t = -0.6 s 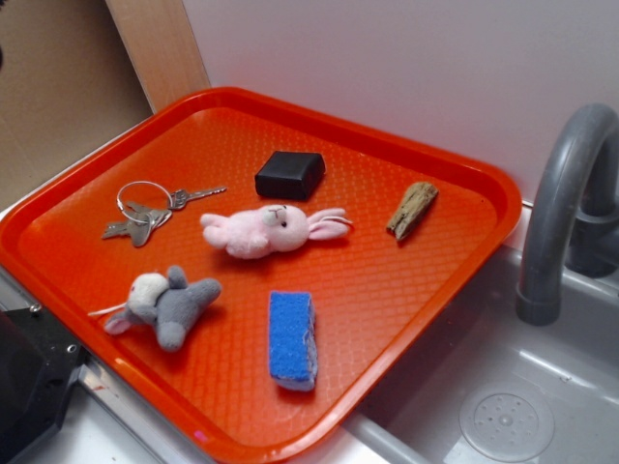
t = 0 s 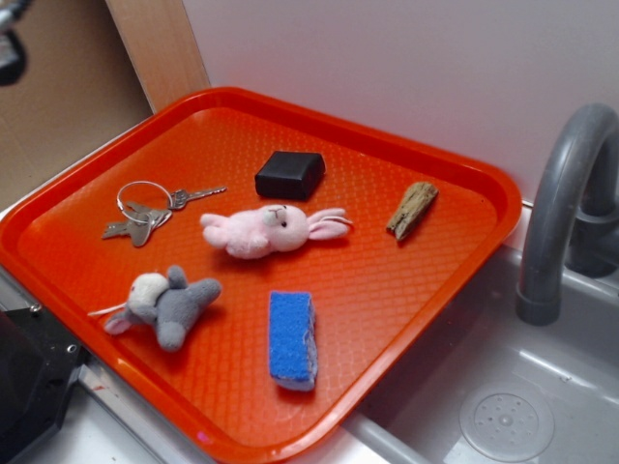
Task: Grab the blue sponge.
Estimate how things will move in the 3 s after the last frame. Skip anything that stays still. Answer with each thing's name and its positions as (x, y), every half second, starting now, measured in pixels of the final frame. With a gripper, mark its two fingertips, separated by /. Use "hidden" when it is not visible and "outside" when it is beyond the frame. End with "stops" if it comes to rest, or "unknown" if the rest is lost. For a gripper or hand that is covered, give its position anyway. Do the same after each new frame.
blue sponge: (292, 340) (292, 340) (292, 340) (292, 340) (293, 342) (295, 348) (191, 267)
robot's right gripper: outside/(5, 59) (38, 79)/(101, 80) (139, 184)/(217, 183) (191, 253)/(270, 250) (238, 311)/(316, 309) (291, 338)/(356, 340) (204, 228)/(244, 251)

